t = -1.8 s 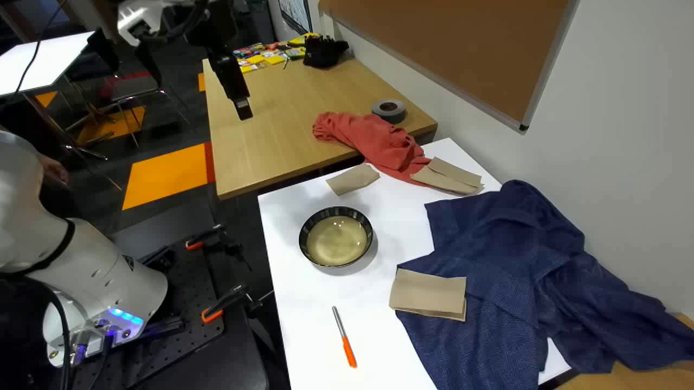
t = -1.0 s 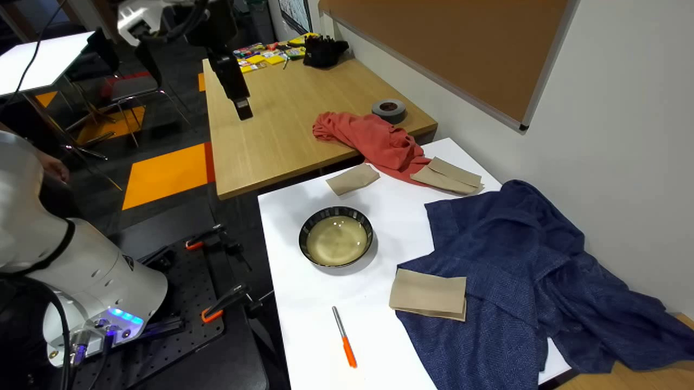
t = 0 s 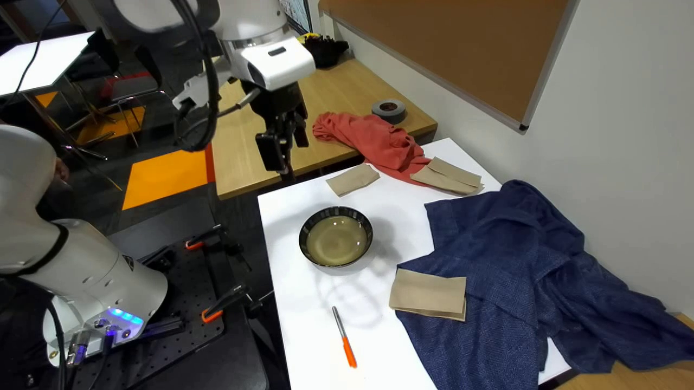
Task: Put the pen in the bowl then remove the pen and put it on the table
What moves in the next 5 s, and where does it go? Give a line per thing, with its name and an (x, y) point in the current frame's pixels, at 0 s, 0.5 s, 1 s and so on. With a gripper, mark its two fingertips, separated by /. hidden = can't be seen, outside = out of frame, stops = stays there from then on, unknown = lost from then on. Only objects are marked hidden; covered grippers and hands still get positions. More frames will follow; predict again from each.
gripper: (292, 178)/(304, 147) (300, 234)/(327, 201) (301, 271)/(336, 242) (301, 275)/(337, 246) (303, 299)/(340, 272) (318, 315)/(352, 287) (323, 326)/(356, 301) (327, 340)/(361, 318) (331, 348)/(365, 328) (338, 351)/(361, 338) (353, 345)/(358, 342)

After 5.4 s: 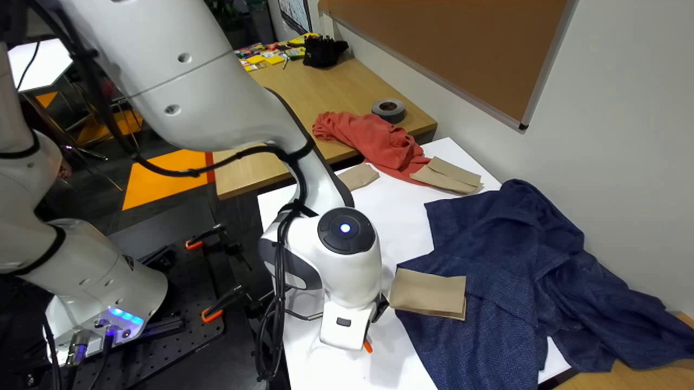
gray pen with orange cap: (355, 324) (338, 281) (323, 240) (317, 222) (320, 227) (322, 233) stops
gripper: (357, 338)/(362, 334) (348, 292)/(352, 287) (333, 247)/(335, 242) (324, 216)/(325, 211) (323, 218)/(324, 198) (322, 221)/(323, 195) (319, 227)/(320, 200) (320, 226)/(321, 200) (317, 230)/(319, 204) (323, 241)/(324, 216) (325, 247)/(326, 225)

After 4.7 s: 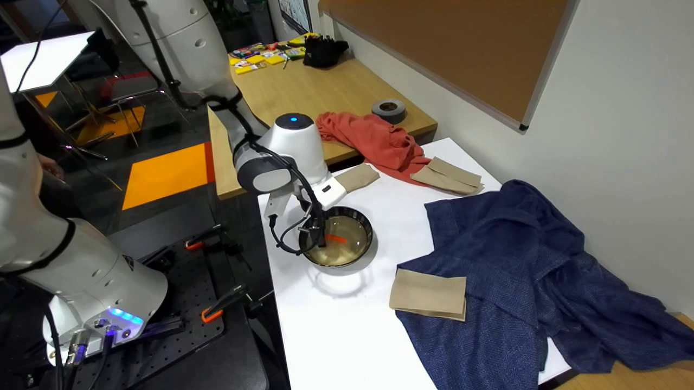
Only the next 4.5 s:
gray pen with orange cap: (323, 235) (323, 236) (324, 236) (330, 229) (342, 251) (355, 276) (368, 300) (364, 310) (360, 319) (357, 328)
gripper: (324, 245)/(325, 220) (326, 246)/(327, 231) (327, 241)/(328, 237) (335, 234)/(335, 230) (351, 243)/(353, 238) (365, 286)/(368, 281) (367, 305)/(371, 300) (369, 320)/(374, 312) (367, 322)/(386, 297) (360, 307)/(383, 274)

